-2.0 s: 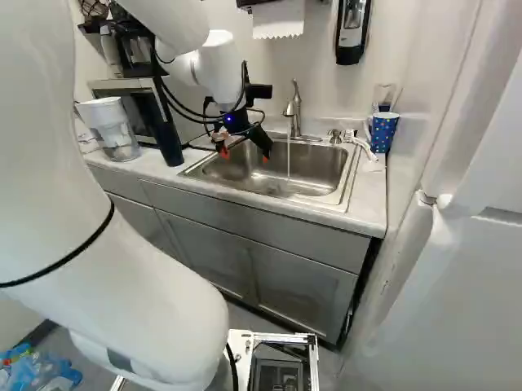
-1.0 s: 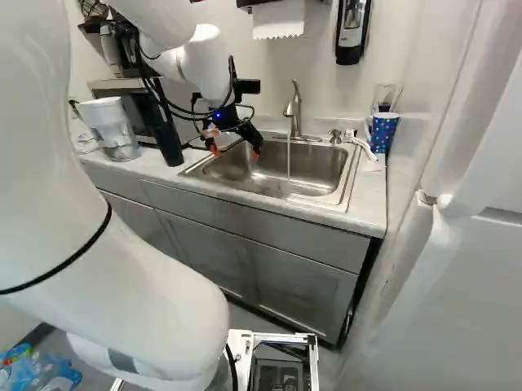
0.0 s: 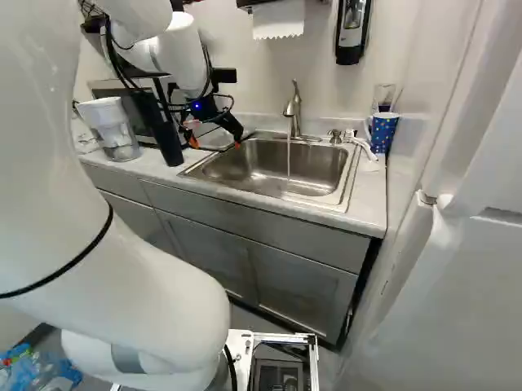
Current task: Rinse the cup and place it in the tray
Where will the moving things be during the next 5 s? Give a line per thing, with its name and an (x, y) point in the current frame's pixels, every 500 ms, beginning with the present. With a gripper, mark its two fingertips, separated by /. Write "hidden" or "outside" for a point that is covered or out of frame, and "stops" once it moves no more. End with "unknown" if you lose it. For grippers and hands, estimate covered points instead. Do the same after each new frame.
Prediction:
black gripper with orange tips: (197, 147)/(237, 147) (181, 149)/(223, 147) (166, 150)/(209, 147) (152, 152)/(196, 148) (146, 152)/(190, 148) (146, 152)/(190, 148) (146, 153)/(190, 149) (148, 154)/(190, 150) (149, 155)/(191, 152) (149, 152)/(191, 149) (148, 148)/(191, 145)

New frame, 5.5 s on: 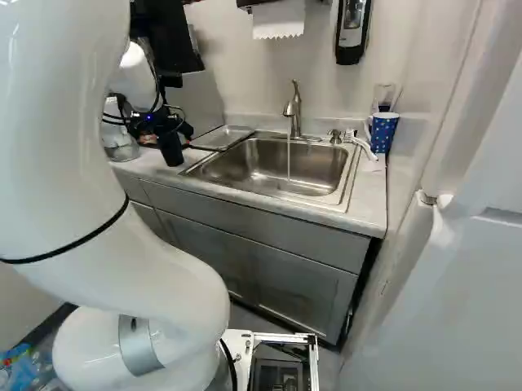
black gripper with orange tips: (147, 145)/(191, 141) (148, 146)/(192, 142) (152, 149)/(193, 147) (152, 147)/(193, 144) (152, 142)/(193, 139) (154, 140)/(195, 137) (153, 138)/(194, 136) (152, 137)/(193, 136) (152, 138)/(193, 136) (154, 138)/(188, 136) (158, 138)/(180, 137)

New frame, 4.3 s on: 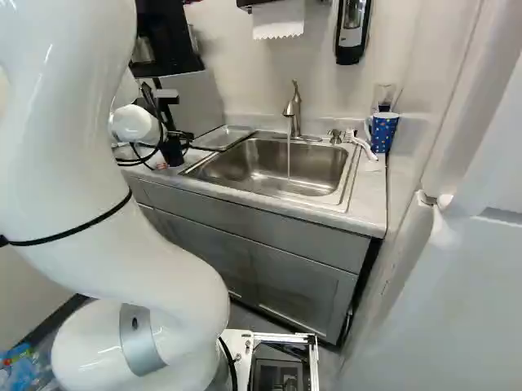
dark blue cup: (169, 144) (169, 144) (169, 144) (177, 133) (189, 123) (200, 118) (213, 115) (224, 114) (236, 113) (246, 112) (255, 113)
black gripper with orange tips: (152, 138)/(193, 136) (158, 138)/(181, 137) (158, 138)/(179, 137) (166, 128)/(188, 126) (178, 119)/(200, 118) (190, 114)/(212, 113) (203, 111)/(224, 110) (215, 109)/(236, 108) (226, 107)/(247, 107) (237, 106)/(258, 106) (246, 107)/(266, 107)

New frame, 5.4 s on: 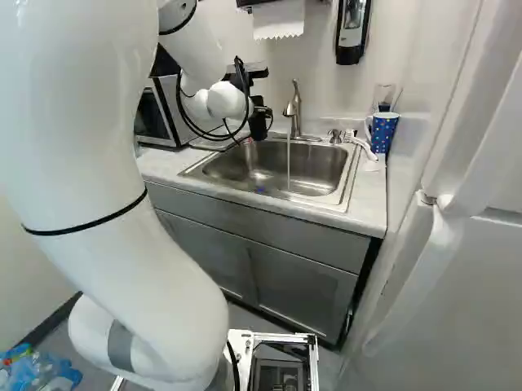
dark blue cup: (256, 118) (257, 126) (256, 133) (255, 138) (256, 141) (257, 143) (260, 144) (265, 146) (272, 149) (279, 151) (286, 151)
black gripper with orange tips: (246, 112)/(267, 112) (247, 121)/(268, 121) (246, 127)/(267, 127) (245, 134)/(266, 134) (246, 136)/(267, 136) (247, 138)/(268, 138) (250, 139)/(270, 139) (255, 142)/(275, 142) (262, 145)/(282, 146) (269, 146)/(290, 147) (277, 147)/(297, 148)

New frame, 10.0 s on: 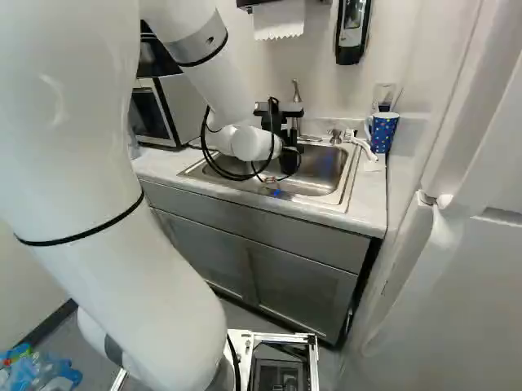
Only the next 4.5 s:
dark blue cup: (288, 151) (288, 151) (288, 151) (288, 151) (288, 151) (288, 151) (288, 151) (288, 151) (282, 151) (272, 150)
black gripper with orange tips: (278, 147)/(299, 148) (278, 147)/(299, 148) (278, 147)/(299, 148) (278, 147)/(299, 148) (278, 147)/(299, 148) (278, 147)/(299, 148) (278, 147)/(299, 148) (278, 147)/(299, 148) (272, 147)/(293, 148) (262, 146)/(283, 146)

